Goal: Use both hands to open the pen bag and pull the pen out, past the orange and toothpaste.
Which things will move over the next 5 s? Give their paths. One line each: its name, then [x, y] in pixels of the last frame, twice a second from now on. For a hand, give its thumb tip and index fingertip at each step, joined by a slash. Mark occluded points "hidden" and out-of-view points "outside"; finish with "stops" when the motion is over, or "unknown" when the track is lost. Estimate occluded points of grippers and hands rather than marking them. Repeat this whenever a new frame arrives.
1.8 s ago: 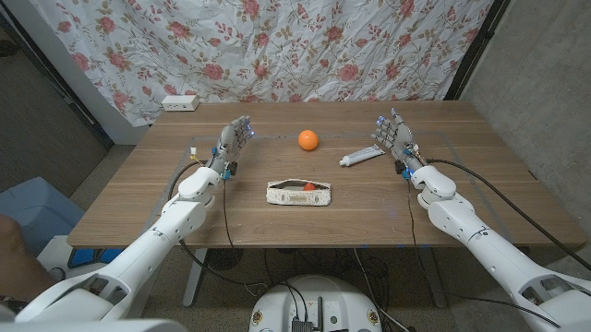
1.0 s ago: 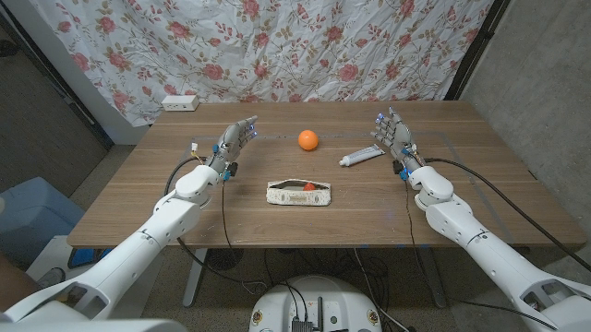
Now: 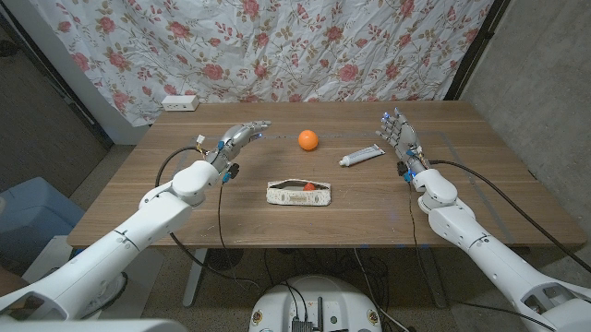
left robot hand: [268, 126]/[271, 122] [276, 134]/[278, 126] [280, 142]/[283, 135] [284, 152]/[286, 147] [286, 161]/[289, 157] [289, 168]/[292, 163] [293, 173]/[294, 169] [296, 179]/[295, 174] [299, 183]/[295, 179] [299, 186]/[295, 183] [297, 188]/[294, 185]
right robot hand: [385, 114]/[396, 108] [385, 113]/[396, 107] [385, 113]/[397, 107] [388, 115]/[400, 110] [391, 118]/[403, 113] [393, 120]/[404, 114] stops

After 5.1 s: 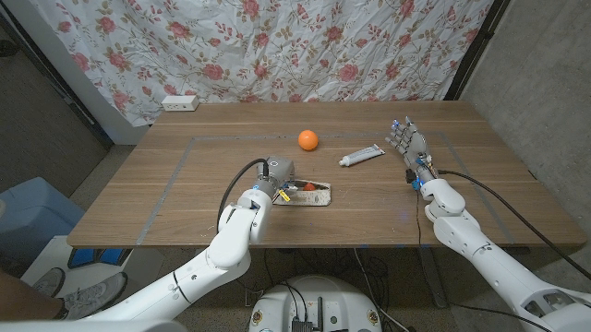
right robot hand: [395, 121]/[406, 117] [394, 121]/[406, 116] [394, 121]/[405, 117] [393, 122]/[404, 117] [393, 121]/[402, 117] [390, 121]/[399, 116] [385, 120]/[394, 116] [377, 119]/[385, 115] [368, 121]/[373, 118] [359, 124]/[362, 121] [352, 130]/[353, 125]

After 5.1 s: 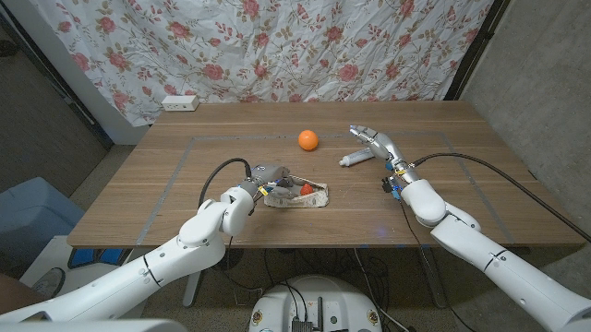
right robot hand: [350, 131]/[351, 126] [342, 140]/[343, 132] [334, 149]/[336, 137] [327, 158]/[329, 144] [322, 166]/[324, 152] [317, 174]/[318, 160] [313, 179]/[313, 165] [311, 183]/[310, 170] [310, 187]/[309, 174] [309, 191]/[308, 179] [308, 193]/[307, 182]

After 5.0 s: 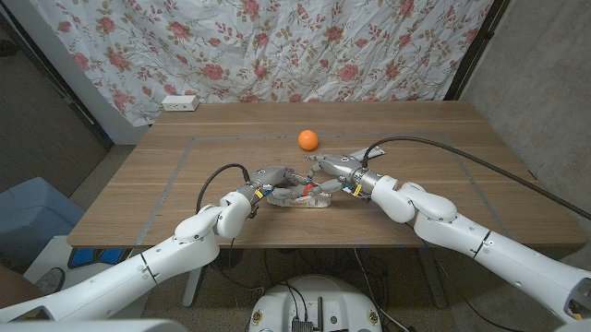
small red strawberry: [308, 190] [308, 190] [308, 190] [308, 190] [308, 191] [308, 189] [307, 186] [307, 181] [308, 176] [310, 171] [317, 165]
left robot hand: [301, 196]/[298, 182] [301, 196]/[298, 182] [301, 196]/[298, 182] [300, 196]/[297, 181] [299, 196]/[297, 181] [298, 195]/[296, 181] [298, 194]/[297, 181] [297, 191]/[296, 179] [296, 187]/[295, 175] [295, 183]/[294, 172] [293, 176]/[292, 167]
right robot hand: [308, 193]/[307, 182] [309, 193]/[308, 183] [309, 194]/[310, 183] [310, 194]/[310, 184] [310, 195]/[311, 184] [310, 192]/[310, 182] [306, 191]/[310, 179] [306, 186]/[310, 175] [307, 181]/[312, 169] [308, 175]/[314, 164] [314, 169]/[320, 158]

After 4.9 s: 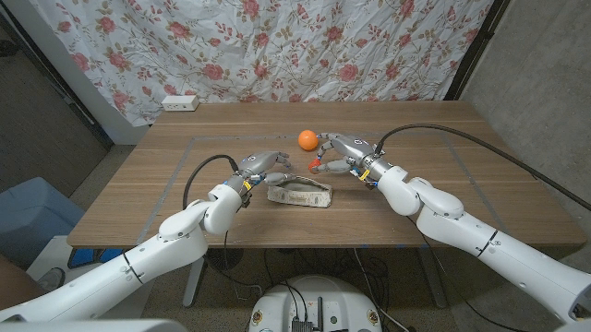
small red strawberry: [315, 166] [324, 160] [335, 156] [344, 154] [353, 153] [360, 156] [364, 160] [365, 164] [368, 167] stops
left robot hand: [294, 177]/[293, 169] [292, 170]/[288, 160] [287, 163]/[283, 154] [279, 156]/[276, 147] [271, 148]/[267, 140] [263, 141]/[260, 134] [260, 136]/[256, 130] [255, 134]/[252, 129] [253, 134]/[249, 129] stops
right robot hand: [312, 170]/[318, 160] [320, 164]/[328, 153] [331, 160]/[338, 150] [340, 157]/[349, 148] [348, 156]/[359, 147] [354, 159]/[367, 150] [358, 163]/[371, 154] [360, 166]/[372, 157] [362, 168]/[374, 159] [364, 167]/[377, 155] [361, 162]/[376, 148]

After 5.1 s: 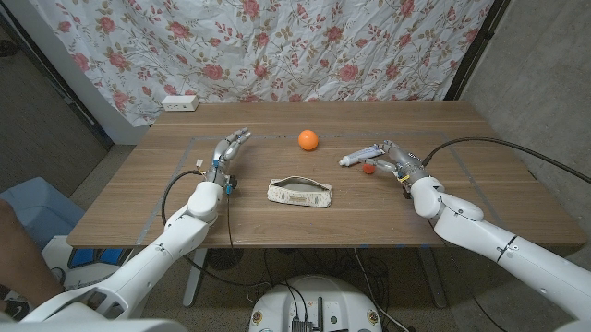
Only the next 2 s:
right robot hand: [360, 160]/[376, 147] [361, 146]/[376, 136] [367, 135]/[378, 130] [374, 124]/[380, 123] [382, 119]/[385, 116]

